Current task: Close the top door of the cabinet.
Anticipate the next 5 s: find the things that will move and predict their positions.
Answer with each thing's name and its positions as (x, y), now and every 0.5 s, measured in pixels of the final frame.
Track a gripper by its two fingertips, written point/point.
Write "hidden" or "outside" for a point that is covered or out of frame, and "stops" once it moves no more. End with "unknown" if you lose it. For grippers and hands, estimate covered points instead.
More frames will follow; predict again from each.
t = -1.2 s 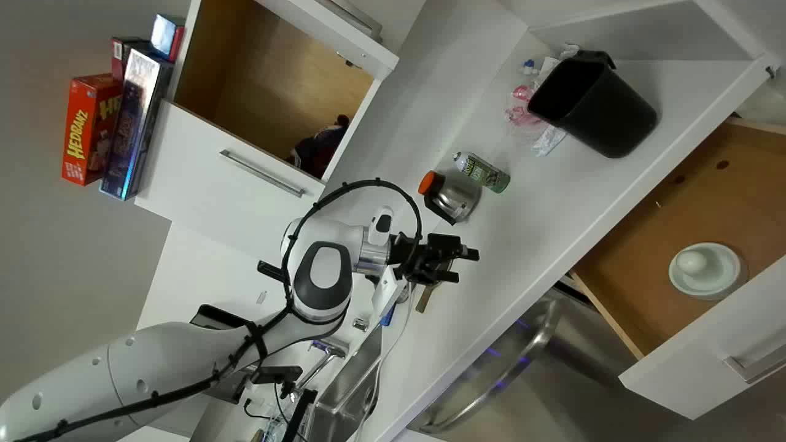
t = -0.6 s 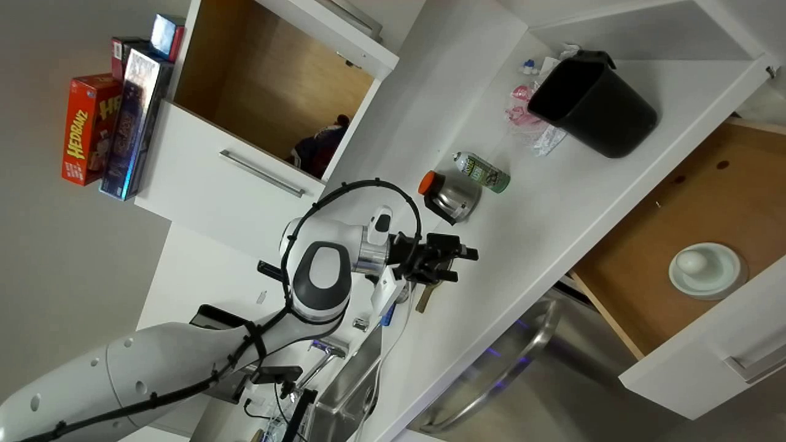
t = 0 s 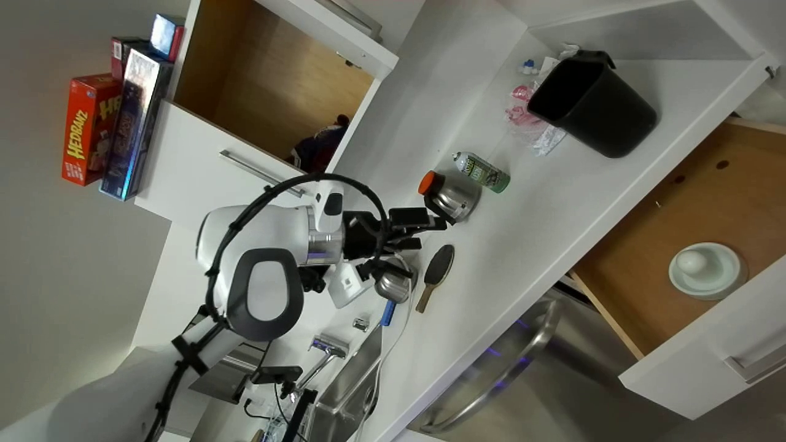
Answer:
white cabinet door with poster: (295, 11) (295, 11) (295, 11) (295, 11) (295, 11) (295, 11) (295, 11) (295, 11) (293, 15) (288, 28) (279, 52)
gripper: (443, 222)/(420, 242) (414, 189)/(380, 199) (374, 137)/(333, 140) (376, 132)/(333, 128) (356, 43)/(306, 24) (333, 5)/outside outside outside (365, 15)/outside (360, 48)/(314, 31) (338, 87)/(309, 83)

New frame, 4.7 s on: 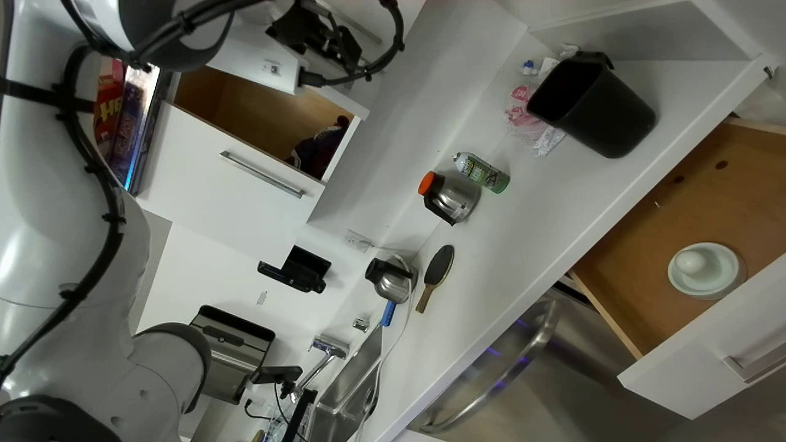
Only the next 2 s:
white cabinet door with poster: (284, 39) (274, 63) (268, 80) stops
gripper: (353, 68)/(311, 56) (325, 107)/(308, 106) (297, 149)/(295, 149) (295, 159)/(293, 159) (296, 160)/(294, 161)

